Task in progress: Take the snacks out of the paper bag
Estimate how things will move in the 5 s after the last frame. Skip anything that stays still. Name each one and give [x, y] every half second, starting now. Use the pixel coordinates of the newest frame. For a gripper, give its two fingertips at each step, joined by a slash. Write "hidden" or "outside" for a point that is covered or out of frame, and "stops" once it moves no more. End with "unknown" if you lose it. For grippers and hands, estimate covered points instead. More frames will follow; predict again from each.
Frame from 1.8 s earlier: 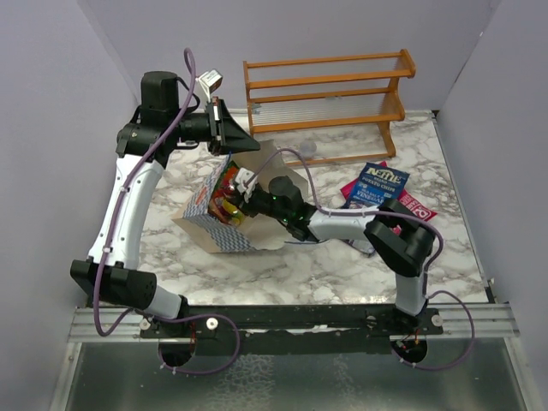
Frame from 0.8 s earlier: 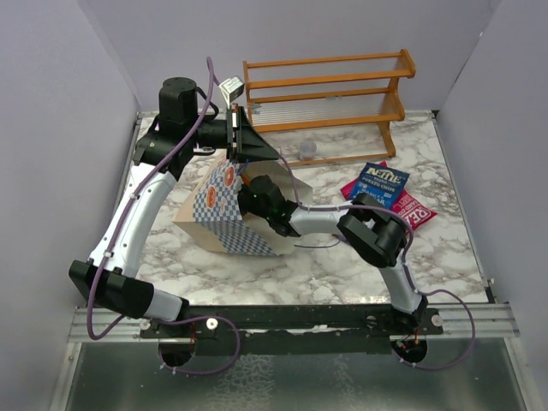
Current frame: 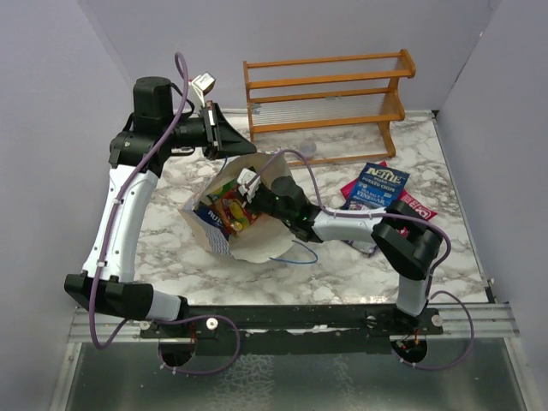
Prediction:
blue checkered paper bag: [241, 209] [244, 206] [246, 203] [245, 200] [243, 198] [238, 201] [241, 209] [241, 203] [239, 200] [240, 198] [249, 201]
orange candy packet: [235, 208] [240, 201] [243, 194] hidden hidden hidden [240, 189] [264, 174] [327, 160] [387, 185] [378, 202]
blue and white snack packet: [211, 219] hidden hidden hidden hidden hidden [214, 225] hidden hidden hidden [218, 229]
green snack packet: [227, 199] hidden hidden hidden hidden hidden [232, 213] [239, 207] [243, 205] stops
robot's left gripper: [256, 148]/[256, 148] [264, 144]/[264, 144] [263, 141]/[263, 141] [263, 150]/[263, 150] [265, 149]/[265, 149] [261, 153]/[261, 153] [255, 152]/[255, 152] [245, 149]/[245, 149] [240, 144]/[240, 144] [235, 134]/[235, 134] [241, 135]/[241, 135]
robot's right gripper: [233, 196]/[234, 194] [218, 200]/[231, 186] [215, 199]/[233, 191] [213, 199]/[239, 193] [211, 191]/[234, 192] [226, 197]/[228, 196] [234, 185]/[235, 185] [260, 178]/[262, 177] [317, 125]/[320, 124] [379, 174]/[381, 174] [361, 191]/[383, 190]

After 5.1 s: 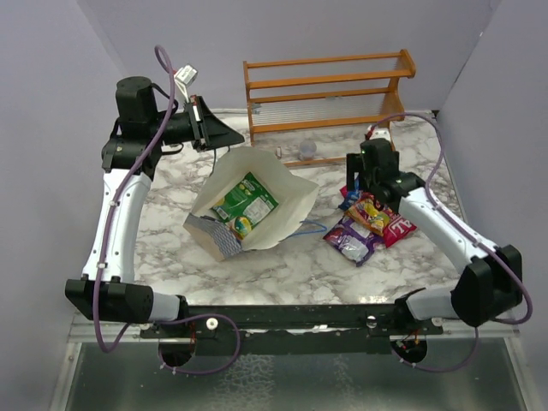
blue checkered paper bag: [250, 202] [253, 211] [254, 209] [246, 196] [247, 196] [250, 197] [250, 197] [245, 199] [241, 201] stops
blue and white snack packet: [218, 229] [223, 234] [233, 232] hidden [230, 225] [230, 224] [232, 218] [240, 199] [248, 179] [291, 147] [343, 129]
green snack packet: [245, 205] [251, 208] [252, 200] [242, 190] [241, 192] [241, 192] [240, 192] [240, 199] [239, 206] [235, 205] [228, 199]
robot's left gripper: [243, 137]/[243, 137] [244, 135]/[244, 135] [238, 122]/[238, 122] [237, 124]/[237, 124] [238, 122]/[238, 122] [236, 119]/[236, 119] [236, 121]/[236, 121] [235, 124]/[235, 124] [233, 128]/[233, 128] [226, 129]/[226, 129] [217, 125]/[217, 125]
robot's right gripper: [353, 180]/[381, 178] [307, 159]/[322, 144] [280, 191]/[283, 168] [253, 213]/[253, 198] [251, 221]/[253, 208] [235, 241]/[238, 213] [227, 234]/[233, 218] [229, 220]/[230, 218] [252, 186]/[253, 185] [311, 143]/[312, 141] [339, 153]/[341, 152]

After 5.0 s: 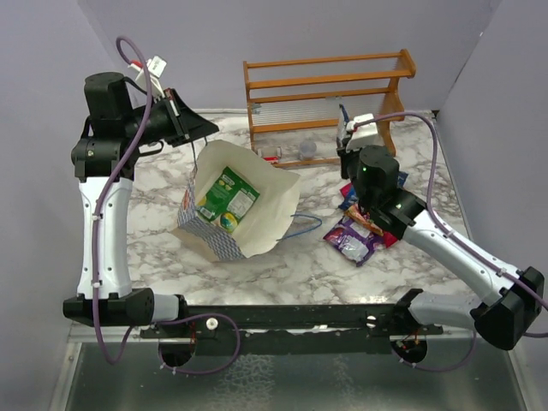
blue checkered paper bag: [239, 201] [235, 199] [244, 206] [251, 222] [253, 218] [253, 197] [226, 189] [225, 198] [233, 210] [240, 220] [244, 223]
blue and white snack packet: [343, 127] [324, 198] [333, 210] [337, 207] [343, 206] [337, 206] [335, 206] [338, 205] [342, 203] stops
yellow M&M's packet: hidden hidden hidden [224, 241] [226, 236] hidden [197, 205] hidden hidden hidden hidden
green snack packet: [228, 199] [224, 198] [235, 201] [255, 218] [253, 212] [246, 191] [224, 180] [223, 188] [228, 200] [231, 213] [238, 212]
robot's left gripper: [217, 126]/[217, 126] [228, 133]/[228, 133] [233, 124]/[233, 124] [253, 138]/[253, 138] [253, 130]/[253, 130] [245, 122]/[245, 122] [219, 107]/[219, 107] [218, 124]/[218, 124] [250, 139]/[250, 139] [265, 151]/[265, 151] [268, 145]/[268, 145]
robot's right gripper: [343, 146]/[344, 146] [326, 202]/[329, 202] [335, 194]/[364, 195] [314, 186]/[334, 171] [301, 195]/[314, 172] [266, 211]/[269, 191] [250, 212]/[253, 201] [229, 213]/[233, 204] [238, 219]/[243, 209] [232, 229]/[235, 223] [232, 239]/[235, 234]

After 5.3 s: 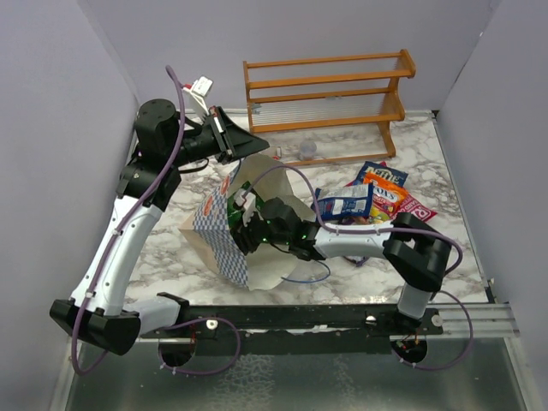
blue checkered paper bag: [246, 223] [244, 223] [237, 223] [248, 223] [245, 219] [242, 216] [231, 220] [244, 223] stops
green snack packet: [243, 210] [244, 216] [238, 219] [244, 216] hidden hidden hidden hidden hidden [234, 218] [236, 218]
robot's left gripper: [269, 143]/[269, 143] [279, 149]/[279, 149] [280, 153]/[280, 153] [271, 155]/[271, 155] [267, 156]/[267, 156] [262, 144]/[262, 144] [263, 143]/[263, 143] [269, 149]/[269, 149] [284, 135]/[284, 135] [272, 168]/[272, 168] [275, 162]/[275, 162]
robot's right gripper: [224, 245]/[228, 238] [209, 261]/[219, 244] [207, 257]/[212, 250] [220, 246]/[222, 243] [239, 224]/[241, 221] [258, 200]/[261, 197] [242, 216]/[246, 211] [234, 232]/[246, 215] [207, 248]/[217, 229] [228, 235]/[243, 214] [246, 239]/[260, 216]

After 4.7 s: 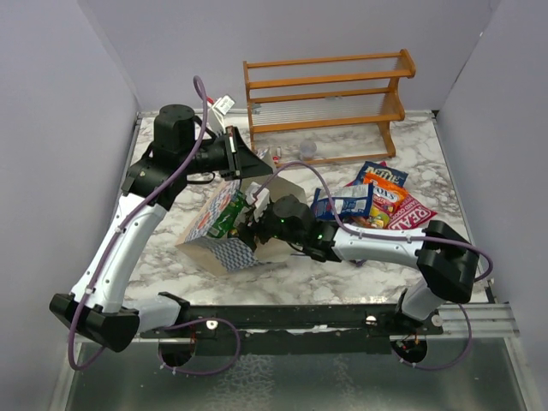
blue checkered paper bag: [241, 223] [245, 223] [248, 223] [244, 221] [273, 226] [263, 213] [250, 211] [247, 208] [248, 211] [252, 218] [236, 209]
yellow M&M's packet: hidden hidden hidden [268, 213] [296, 191] [282, 176] [263, 171] [264, 158] [257, 130] [259, 97] [301, 102]
purple-brown candy packet: hidden hidden hidden [248, 228] [279, 242] [268, 230] [254, 223] [249, 218] [251, 223] [255, 229] [235, 216]
green snack packet: [230, 216] [239, 219] [243, 220] [241, 218] [268, 229] [256, 217] [243, 210] [238, 205] [238, 210] [239, 218] [221, 208]
robot's left gripper: [273, 170]/[273, 170] [278, 157]/[278, 157] [279, 154]/[279, 154] [276, 156]/[276, 156] [266, 149]/[266, 149] [255, 136]/[255, 136] [233, 133]/[233, 133] [241, 138]/[241, 138] [229, 139]/[229, 139] [235, 143]/[235, 143] [207, 128]/[207, 128]
robot's right gripper: [233, 234]/[248, 212] [252, 244]/[265, 219] [260, 246]/[267, 232] [266, 226]/[270, 217] [302, 209]/[308, 201] [270, 193]/[277, 187] [266, 185]/[273, 179] [257, 173]/[264, 169] [260, 148]/[266, 145] [244, 109]/[251, 106] [303, 92]/[311, 90]

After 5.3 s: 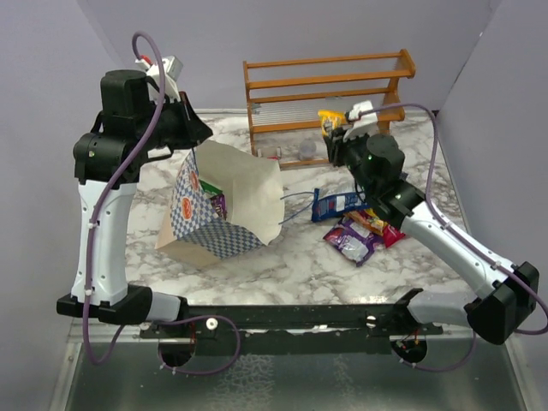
blue checkered paper bag: [222, 204] [216, 208] [228, 212] [230, 214] [231, 216] [235, 216] [238, 217] [232, 218] [230, 216] [225, 214] [237, 212]
yellow M&M's packet: [331, 126] [325, 193] [307, 212] [299, 219] [299, 219] hidden hidden hidden [299, 219] stops
purple-brown candy packet: [218, 210] [216, 205] [228, 216] [233, 221] [235, 223] hidden hidden [240, 218] [253, 199] [292, 156] [328, 168]
green snack packet: [208, 203] [206, 205] [220, 210] [226, 212] [229, 212] hidden hidden hidden [225, 216] [218, 215] [223, 210]
robot's left gripper: [212, 131]/[212, 131] [246, 153]/[246, 153] [264, 160]/[264, 160] [264, 166]/[264, 166] [264, 159]/[264, 159] [266, 158]/[266, 158] [269, 158]/[269, 158] [266, 158]/[266, 158] [250, 155]/[250, 155] [238, 150]/[238, 150] [215, 139]/[215, 139]
robot's right gripper: [325, 136]/[332, 133] [327, 195]/[335, 193] [322, 196]/[343, 186] [282, 225]/[285, 209] [247, 231]/[256, 222] [236, 226]/[252, 218] [227, 219]/[242, 214] [227, 216]/[231, 214] [245, 191]/[250, 189] [286, 147]/[292, 145] [332, 144]/[338, 143]

